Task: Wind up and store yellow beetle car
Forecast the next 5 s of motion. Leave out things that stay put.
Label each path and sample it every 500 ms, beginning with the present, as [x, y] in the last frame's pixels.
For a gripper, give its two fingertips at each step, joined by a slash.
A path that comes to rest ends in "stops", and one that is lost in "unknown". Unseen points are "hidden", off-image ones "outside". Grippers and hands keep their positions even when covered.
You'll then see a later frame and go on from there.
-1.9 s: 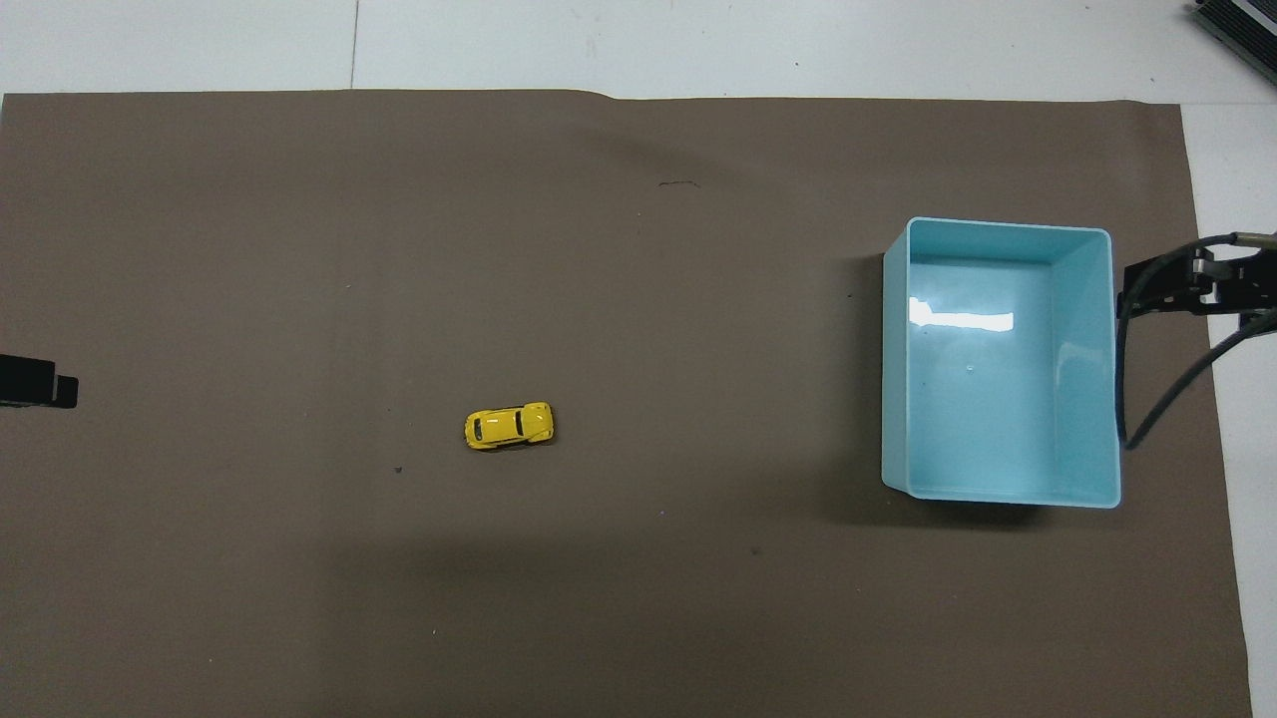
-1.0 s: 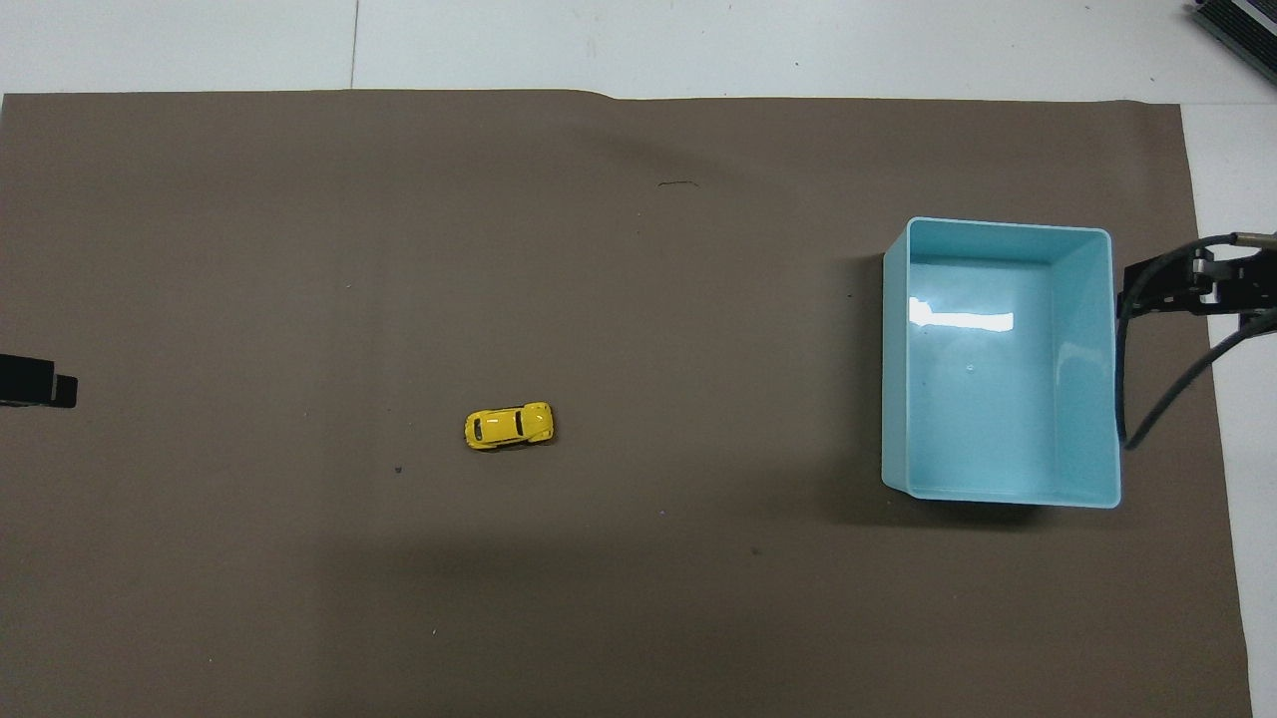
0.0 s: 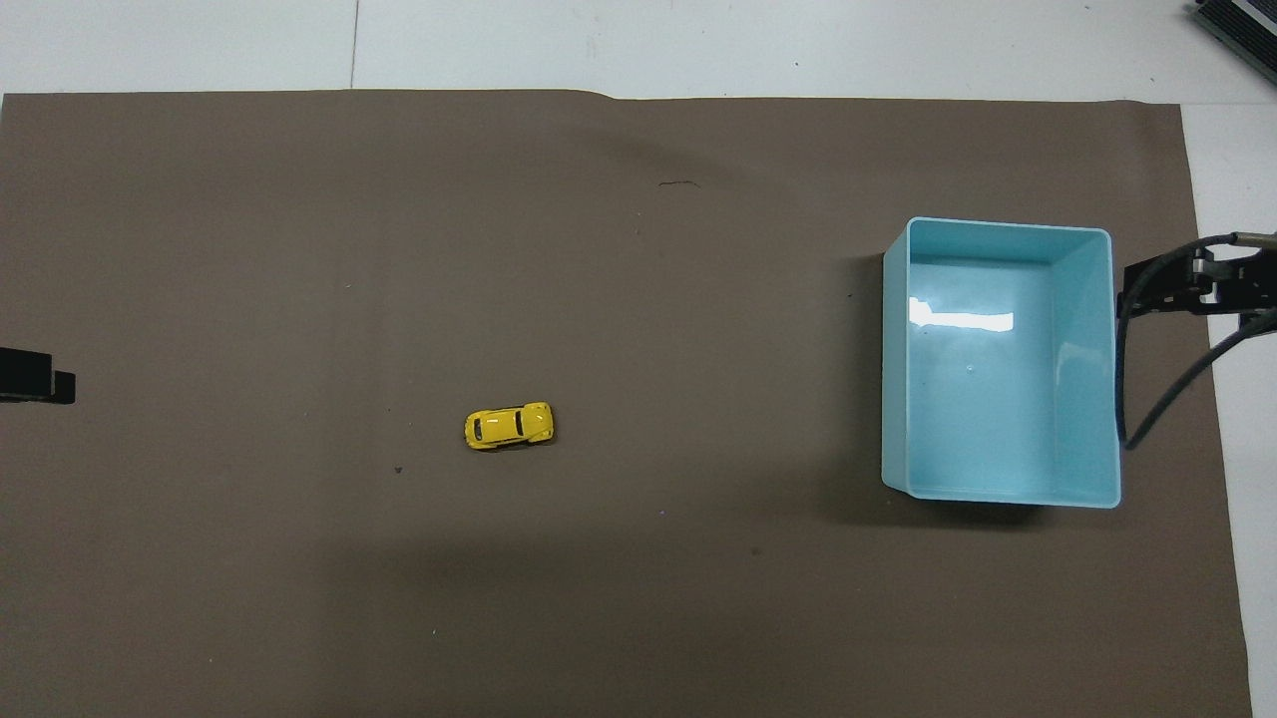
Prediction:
robot's left gripper: [59, 387]/outside [69, 382]/outside [69, 382]/outside [69, 382]/outside [69, 382]/outside [77, 390]/outside [118, 393]/[30, 484] [210, 371]/[172, 471] [255, 338]/[261, 433] [287, 334]/[305, 423] [351, 336]/[380, 414]

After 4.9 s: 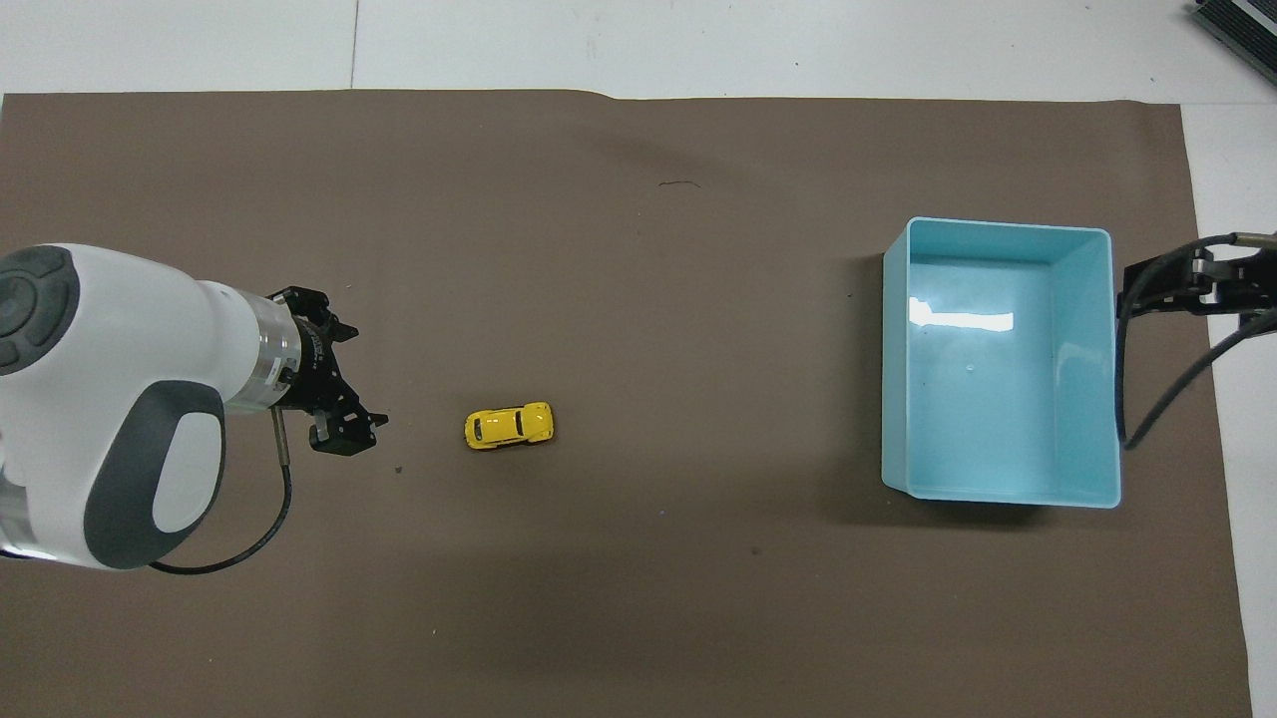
yellow toy beetle car: [509, 425] [509, 425] [509, 425] [513, 425] [513, 425] [515, 426] [513, 427] [485, 427] [436, 429] [443, 425] [567, 400]
robot's left gripper: [347, 336]/[375, 415] [444, 367]/[474, 437] [499, 419]/[521, 487] [500, 413]/[523, 481] [481, 395]/[507, 461] [499, 401]/[517, 452] [505, 410]/[515, 438] [474, 410]/[483, 438] [408, 412]/[416, 440] [392, 405]/[405, 445] [385, 363]/[406, 430]

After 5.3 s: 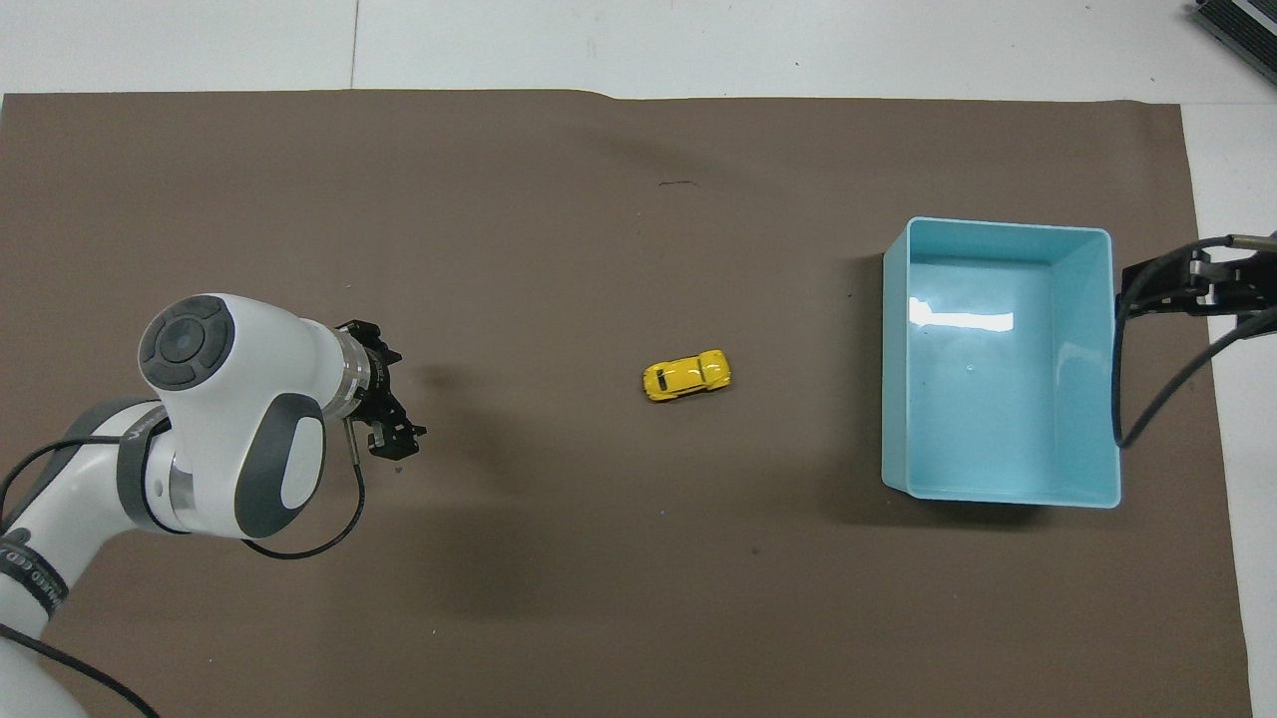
yellow toy beetle car: [686, 375] [822, 334] [826, 333] [826, 333] [826, 333] [826, 333] [826, 333] [826, 333] hidden hidden hidden
robot's left gripper: [392, 360]/[415, 427] [397, 352]/[421, 419] [394, 311]/[420, 382] [333, 247]/[346, 334] [313, 207]/[303, 304] [294, 190]/[262, 284] [280, 195]/[213, 268] [268, 255]/[170, 293] [261, 336]/[154, 341] [159, 374]/[47, 368] [72, 373]/outside
robot's right gripper: [1240, 323]/[1126, 307] [1192, 334]/[1085, 311] [1126, 338]/[1029, 301] [1052, 341]/[967, 291] [971, 336]/[901, 275] [891, 327]/[851, 255] [861, 332]/[845, 260] [828, 352]/[819, 284] [822, 357]/[814, 315] [799, 364]/[790, 328] [814, 352]/[804, 312]

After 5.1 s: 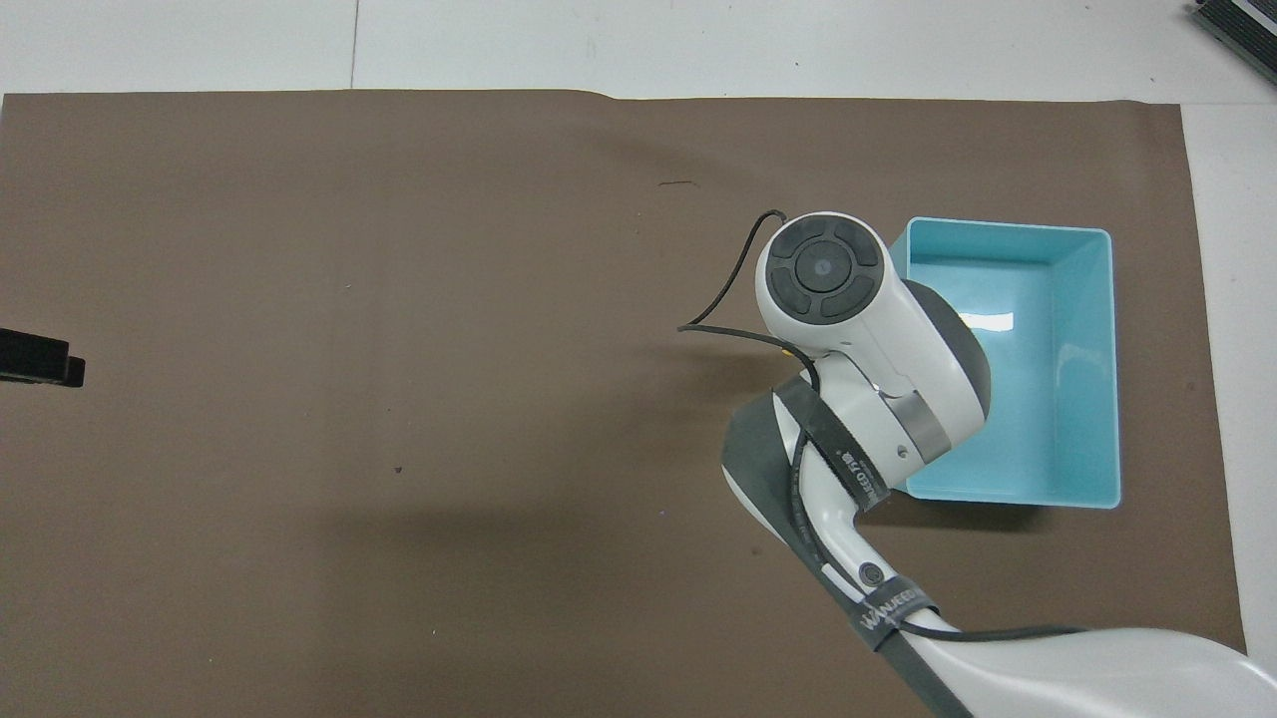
yellow toy beetle car: hidden [878, 319] [938, 304] [1059, 292] [1098, 316] [1084, 335] [1064, 345] [1038, 366] [1001, 386] [978, 397] [968, 403]
robot's right gripper: [820, 351]/[809, 311] [881, 331]/[858, 292] [936, 320]/[902, 285] [1065, 305]/[1022, 279] [1115, 330]/[1068, 315] [1102, 351]/[1057, 341] [1076, 361]/[1034, 351] [1049, 372]/[1008, 369] [1015, 392]/[976, 393] [1024, 396]/[955, 398] [1083, 367]/[1002, 367]

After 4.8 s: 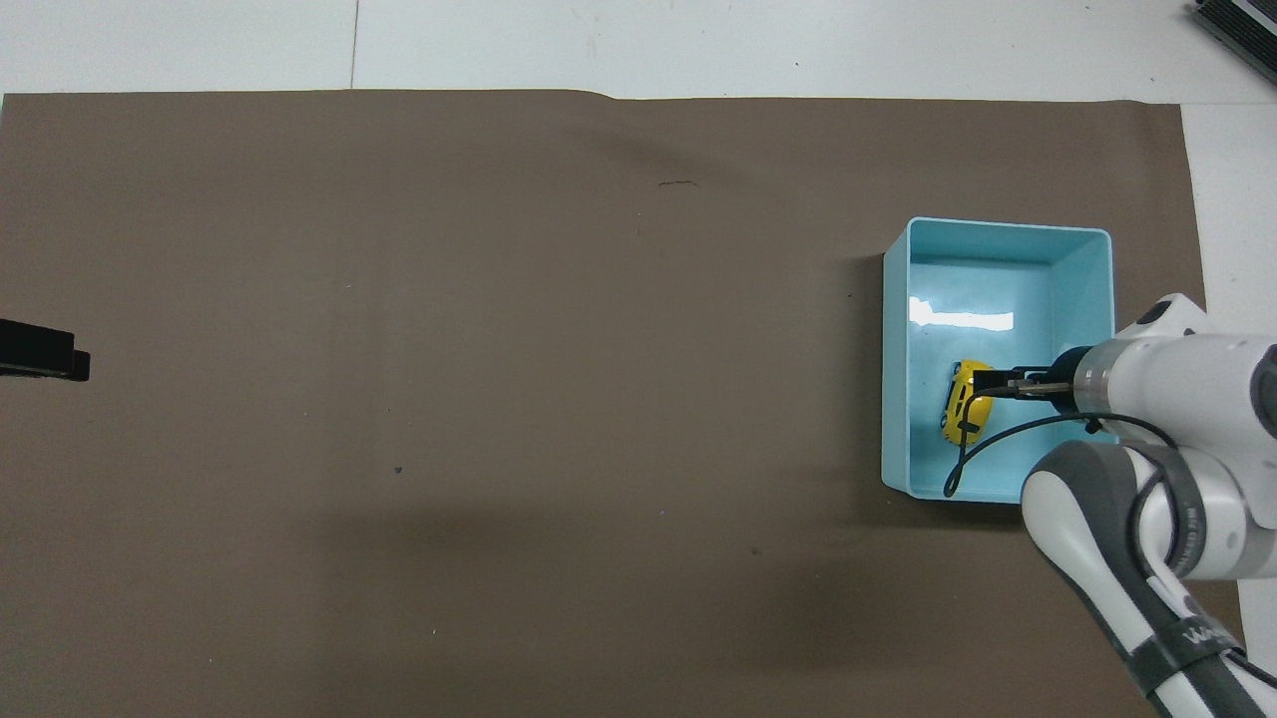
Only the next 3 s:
robot's right gripper: [1060, 378]/[983, 379] [1149, 358]/[1059, 352] [1225, 377]/[1120, 360] [1245, 364]/[1136, 347] [1251, 343]/[1140, 330] [1259, 334]/[1145, 323] [1254, 333]/[1141, 323]

